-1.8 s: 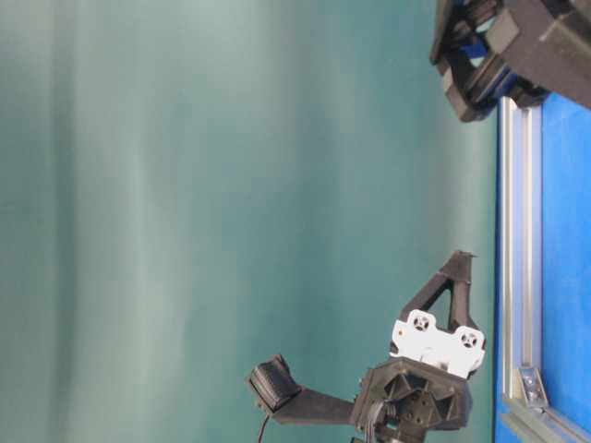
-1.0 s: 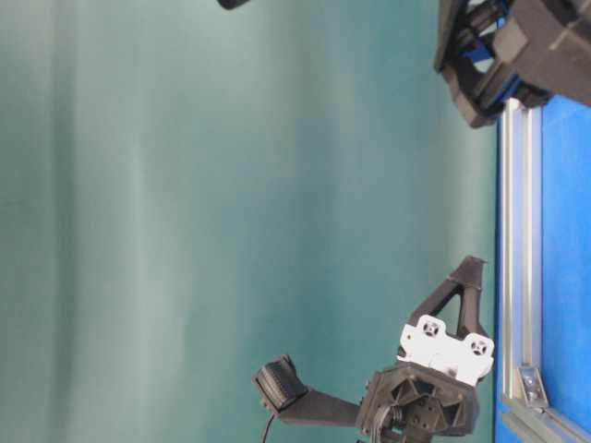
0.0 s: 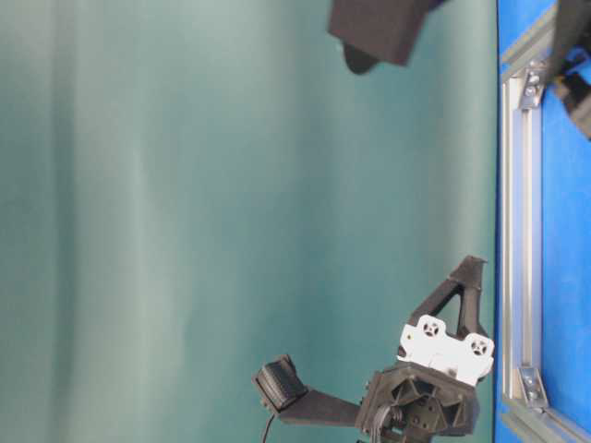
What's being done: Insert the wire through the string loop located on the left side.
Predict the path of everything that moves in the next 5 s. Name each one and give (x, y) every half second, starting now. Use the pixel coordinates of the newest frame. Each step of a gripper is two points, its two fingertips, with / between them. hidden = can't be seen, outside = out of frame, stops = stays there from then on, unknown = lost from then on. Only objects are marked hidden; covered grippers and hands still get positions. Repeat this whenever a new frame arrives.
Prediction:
left gripper: (477, 258)/(476, 258) (477, 258)/(476, 258) (477, 258)/(476, 258) (478, 259)/(476, 258) (478, 259)/(476, 258) (479, 259)/(477, 258) (477, 261)/(475, 260) (466, 268)/(463, 266) (452, 283)/(448, 281) (434, 344)/(428, 342) (418, 407)/(410, 403)
right gripper: outside outside outside outside outside outside outside outside (498, 192)/(559, 140) (486, 162)/(537, 118) (472, 136)/(510, 103)

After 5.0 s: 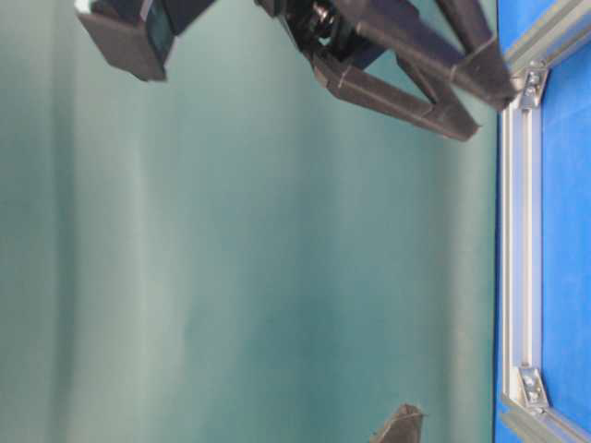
left gripper: (417, 410)/(409, 406) (423, 416)/(412, 411) (434, 416)/(422, 411) (435, 413)/(423, 406) stops
right gripper: (471, 135)/(509, 102) (420, 73)/(442, 50) (402, 39)/(419, 16) (411, 40)/(429, 18) stops

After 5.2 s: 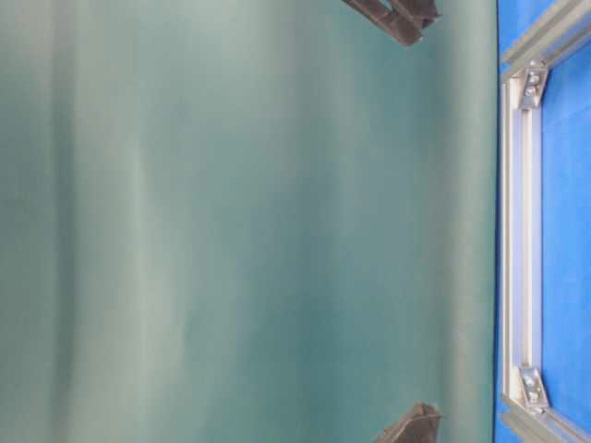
right gripper: (414, 42)/(432, 20) (414, 42)/(432, 20) (421, 51)/(440, 32) stops

